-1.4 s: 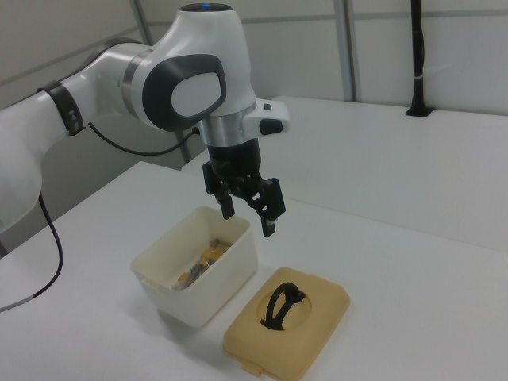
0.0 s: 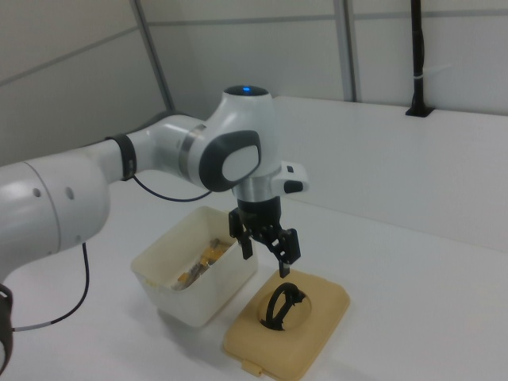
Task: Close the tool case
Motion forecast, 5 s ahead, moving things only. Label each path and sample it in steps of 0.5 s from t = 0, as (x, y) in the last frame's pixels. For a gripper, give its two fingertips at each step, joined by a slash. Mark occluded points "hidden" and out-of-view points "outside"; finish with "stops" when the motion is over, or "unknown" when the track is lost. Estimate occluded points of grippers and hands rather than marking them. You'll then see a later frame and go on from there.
tan lid with black handle: (287, 321) (287, 321) (287, 321) (287, 321) (285, 317) (279, 296) (274, 275) (245, 256) (218, 248) (200, 243) (194, 243)
gripper: (284, 275)/(251, 259) (291, 286)/(258, 270) (292, 298)/(265, 286) (287, 299)/(273, 293) (285, 297)/(281, 295) (286, 274)/(282, 272) (273, 249)/(269, 247) (241, 231)/(237, 229) (210, 223)/(207, 221) (193, 220)/(190, 219) (190, 220)/(187, 219)

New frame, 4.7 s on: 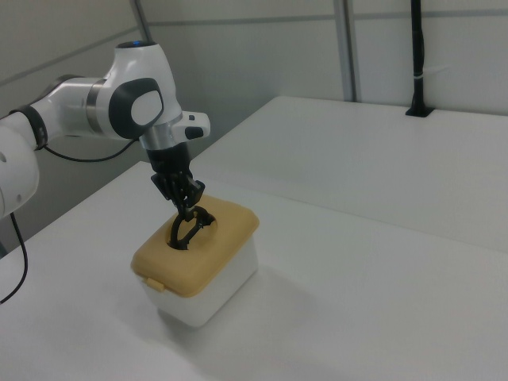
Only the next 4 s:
gripper: (190, 219)/(187, 218) (188, 220)/(184, 219) (195, 221)/(181, 216) (201, 216)/(174, 206) (195, 211)/(167, 202) (216, 215)/(187, 205) (238, 220)/(207, 208) (253, 225)/(221, 212) (255, 226)/(223, 213)

